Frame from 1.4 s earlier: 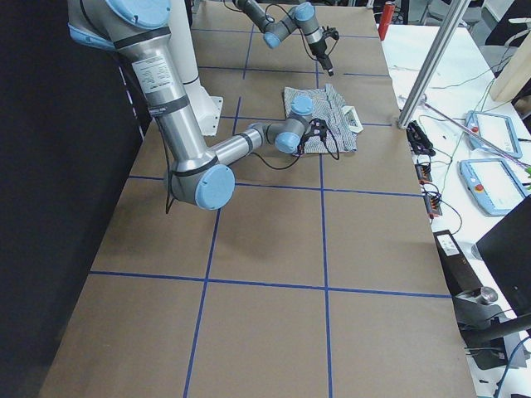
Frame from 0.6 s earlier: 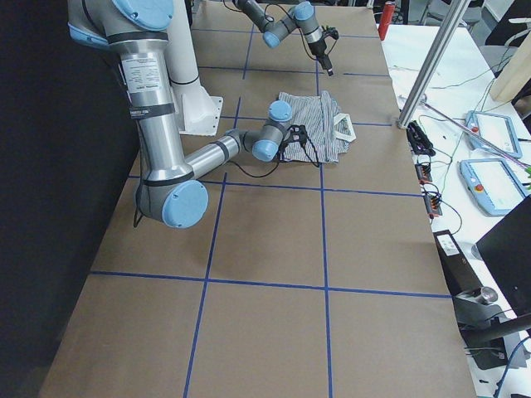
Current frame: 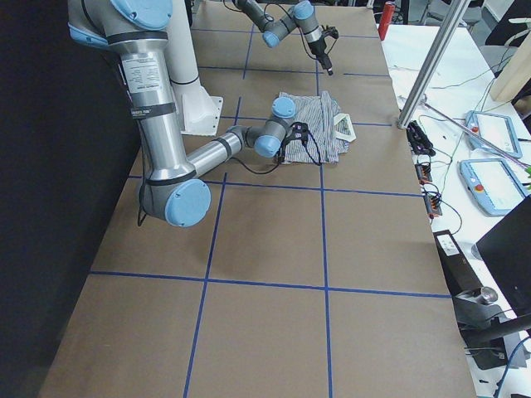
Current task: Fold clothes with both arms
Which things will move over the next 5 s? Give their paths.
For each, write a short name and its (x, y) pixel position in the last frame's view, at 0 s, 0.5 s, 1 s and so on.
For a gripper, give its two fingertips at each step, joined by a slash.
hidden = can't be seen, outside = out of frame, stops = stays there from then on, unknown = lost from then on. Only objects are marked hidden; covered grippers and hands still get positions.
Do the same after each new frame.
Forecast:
striped polo shirt: (314, 129) (314, 129) (314, 129) (313, 129) (310, 130) (293, 136) (271, 144) (258, 148) stops
robot's left gripper: (326, 70)/(331, 75) (326, 69)/(331, 74) (326, 69)/(331, 74) (326, 68)/(331, 74) (326, 68)/(331, 74) (325, 68)/(330, 73) (320, 72)/(325, 76) (292, 89)/(298, 93) (266, 102)/(273, 108) (259, 104)/(266, 111) (258, 108)/(263, 113)
robot's right gripper: (280, 147)/(280, 160) (279, 148)/(279, 165) (278, 149)/(277, 165) (278, 155)/(277, 161) (278, 159)/(278, 160) (246, 161)/(246, 161) (200, 152)/(199, 155) (228, 136)/(221, 152) (259, 130)/(252, 149) stops

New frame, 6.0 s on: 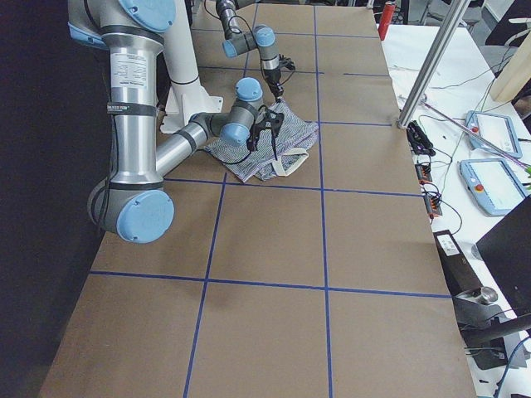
striped polo shirt: (265, 143) (281, 133) (297, 124) (302, 121) stops
robot's left gripper: (285, 101)/(285, 101) (323, 95)/(323, 95) (343, 97)/(343, 98) (346, 90)/(351, 95) (336, 77)/(341, 84) (329, 67)/(332, 74) stops
robot's right gripper: (263, 130)/(256, 149) (265, 129)/(258, 148) (268, 126)/(261, 145) (276, 126)/(271, 145) (283, 115)/(282, 132) (273, 105)/(274, 119) (259, 114)/(263, 123) (254, 120)/(257, 125) stops

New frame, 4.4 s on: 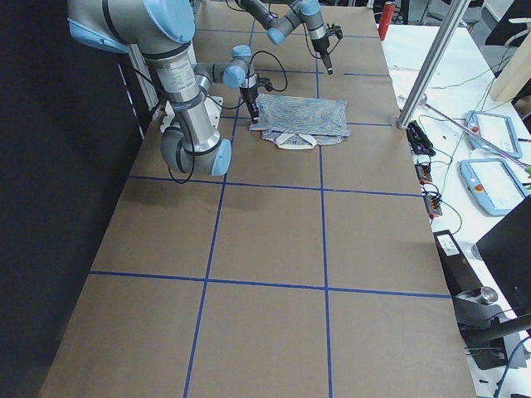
robot's right gripper: (254, 121)/(256, 124) (254, 121)/(255, 124) (253, 123)/(255, 125) (254, 125)/(254, 125) (255, 127)/(255, 127) (255, 132)/(255, 132) (251, 138)/(252, 139) (257, 131)/(260, 140) (275, 125)/(279, 135) (278, 128)/(282, 138) (279, 133)/(283, 143)

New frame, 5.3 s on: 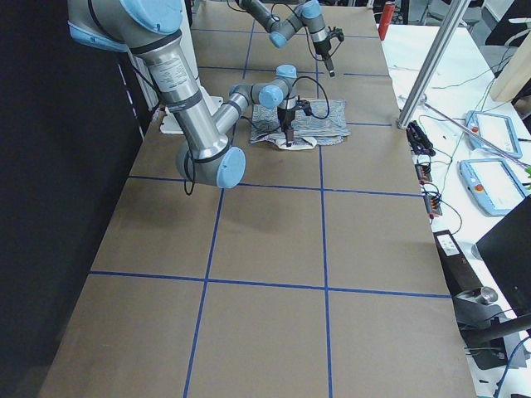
robot's left gripper: (329, 69)/(333, 77) (329, 70)/(333, 77) (329, 70)/(332, 77) (328, 70)/(331, 77) (328, 70)/(331, 77) (328, 70)/(331, 77) (328, 70)/(332, 77) (327, 70)/(331, 77) (324, 71)/(327, 78) (319, 64)/(322, 69) (319, 62)/(321, 67)
robot's right gripper: (284, 136)/(288, 147) (294, 152)/(301, 163) (310, 131)/(317, 142) (303, 121)/(309, 132) (300, 130)/(306, 139) (304, 137)/(310, 146) (314, 154)/(323, 164) (328, 138)/(336, 149) (333, 124)/(341, 135) (330, 130)/(337, 141) (329, 138)/(337, 148)

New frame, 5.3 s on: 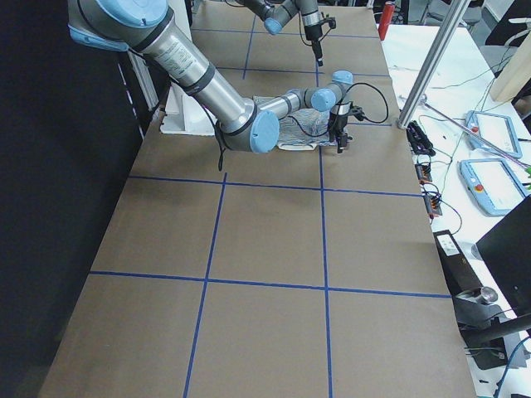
robot's left gripper: (319, 62)/(321, 67) (319, 62)/(321, 67) (312, 65)/(316, 68) (281, 78)/(289, 84) (258, 92)/(266, 100) (256, 93)/(264, 101) (255, 94)/(263, 102) (257, 97)/(261, 102) (257, 100)/(257, 101) (258, 98)/(258, 99) (261, 96)/(261, 96)
robot's right gripper: (331, 143)/(339, 153) (339, 145)/(347, 155) (333, 134)/(341, 147) (305, 124)/(309, 140) (294, 120)/(296, 137) (293, 119)/(295, 136) (293, 120)/(295, 136) (293, 120)/(295, 137) (293, 120)/(295, 137) (292, 119)/(293, 135) (281, 114)/(276, 129)

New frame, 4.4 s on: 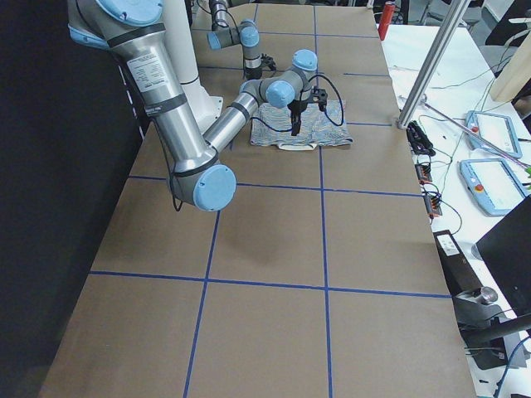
robot's right gripper: (293, 119)/(294, 136) (283, 114)/(279, 130) (271, 111)/(261, 124) (272, 117)/(261, 129) (273, 125)/(267, 138) (277, 130)/(271, 143) (274, 130)/(269, 142) (272, 131)/(266, 143) (272, 132)/(266, 144) (270, 138)/(268, 141) (269, 139)/(269, 140)

